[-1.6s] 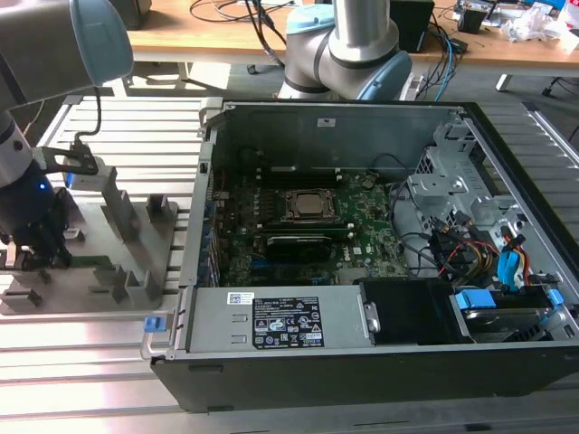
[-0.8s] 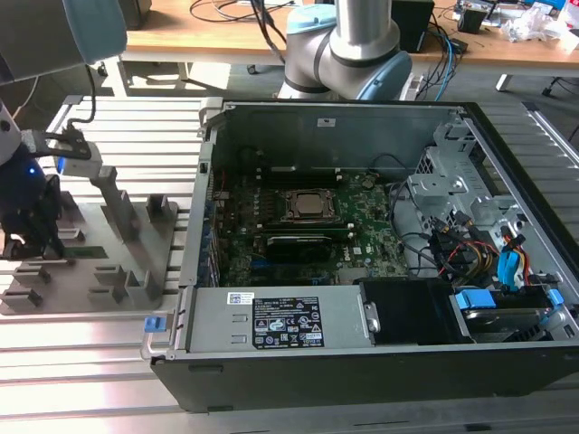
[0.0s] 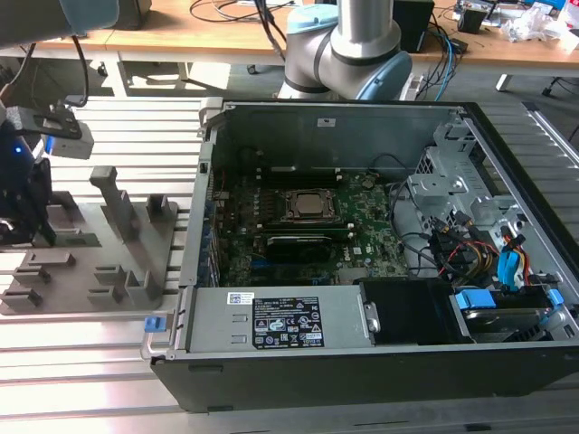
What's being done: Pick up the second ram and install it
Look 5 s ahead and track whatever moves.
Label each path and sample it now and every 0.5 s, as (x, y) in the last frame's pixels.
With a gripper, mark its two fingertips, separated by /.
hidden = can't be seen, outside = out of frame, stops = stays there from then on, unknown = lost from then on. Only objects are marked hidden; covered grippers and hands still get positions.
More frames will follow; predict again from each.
green RAM stick: (46, 241) (40, 232) (34, 224) (27, 215) (19, 202) (10, 190) (2, 178) (1, 169) (0, 160) (0, 155) (1, 155)
gripper: (48, 254)/(47, 257) (41, 245)/(40, 248) (36, 238)/(35, 241) (29, 229)/(28, 232) (19, 216)/(18, 219) (13, 208)/(11, 211) (5, 198)/(3, 201) outside outside outside (15, 175)/(13, 178)

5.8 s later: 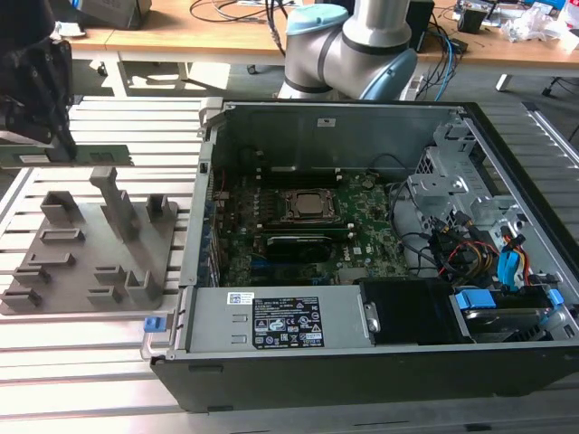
green RAM stick: (61, 156) (83, 156) (111, 156) (146, 156) (179, 156) (209, 156) (234, 156) (260, 156) (285, 156) (310, 156) (327, 157)
gripper: (67, 175)/(66, 177) (88, 174)/(87, 177) (121, 173)/(120, 176) (155, 172)/(155, 175) (177, 172)/(177, 175) (208, 171)/(208, 174) (230, 171)/(230, 173) (259, 170)/(259, 172) (286, 169)/(286, 172) (314, 168)/(314, 171) (326, 169)/(326, 172)

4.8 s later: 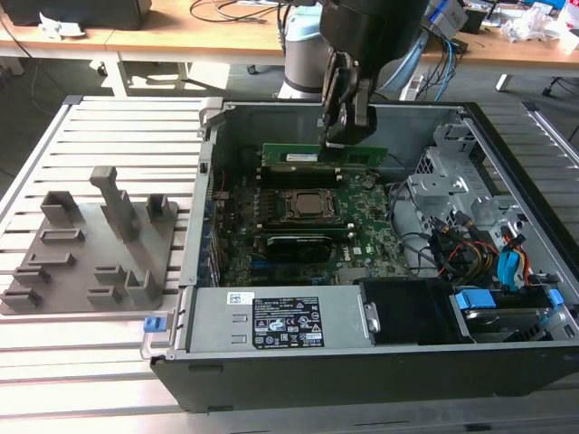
green RAM stick: (325, 156) (330, 159) (342, 157) (357, 153) (368, 162) (372, 166) (370, 167) (368, 169) (367, 171) stops
gripper: (324, 168)/(324, 171) (328, 168)/(328, 171) (339, 162)/(340, 164) (357, 162)/(357, 164) (370, 170)/(371, 172) (370, 175)/(371, 177) (369, 175)/(370, 177) (368, 178)/(368, 180) (366, 181)/(366, 183) (364, 185)/(365, 187) (364, 185)/(364, 187)

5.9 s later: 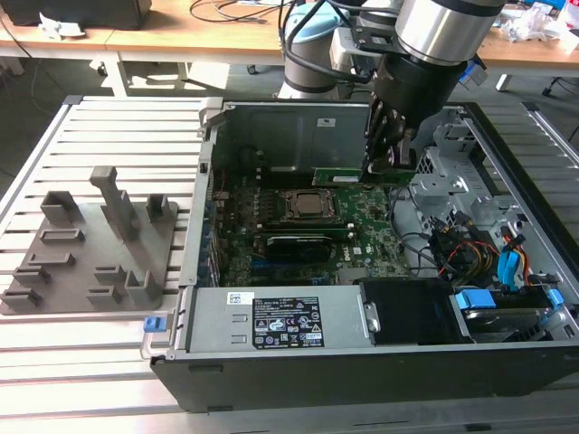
green RAM stick: (364, 177) (356, 182) (349, 190) (348, 194) (346, 199) (344, 203) (338, 205) (329, 207) (319, 209) (315, 211) (313, 213)
gripper: (363, 186)/(363, 188) (352, 191)/(353, 193) (349, 197)/(350, 199) (348, 202)/(349, 205) (347, 207)/(348, 210) (346, 212)/(347, 214) (341, 211)/(342, 213) (322, 213)/(322, 215) (318, 216)/(319, 218) stops

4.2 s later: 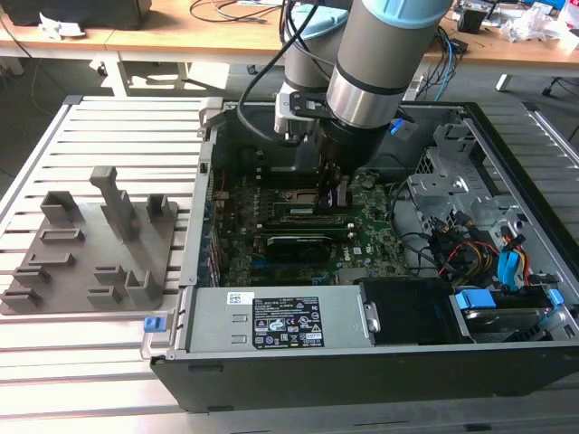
green RAM stick: (316, 210) (314, 212) (313, 214) (311, 216) (308, 217) stops
gripper: (318, 217)/(318, 219) (318, 219)/(318, 221) (316, 221)/(316, 223) (308, 227)/(308, 229) stops

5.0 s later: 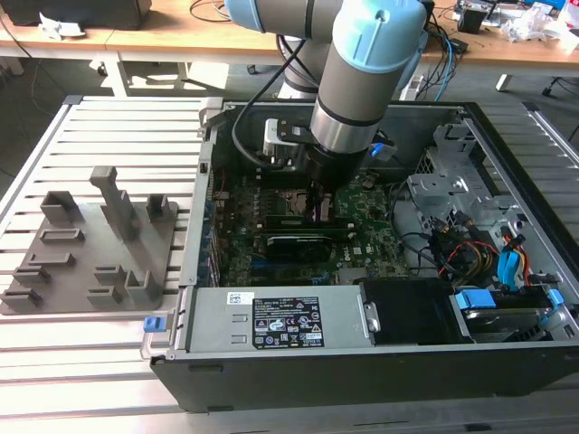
gripper: (307, 229)/(308, 231) (307, 230)/(307, 232) (307, 230)/(307, 232) (307, 229)/(307, 231) (307, 230)/(307, 232) (307, 232)/(307, 234) (307, 233)/(307, 235) (307, 229)/(307, 235) (308, 212)/(308, 216) (315, 211)/(315, 211) (315, 214)/(315, 214)

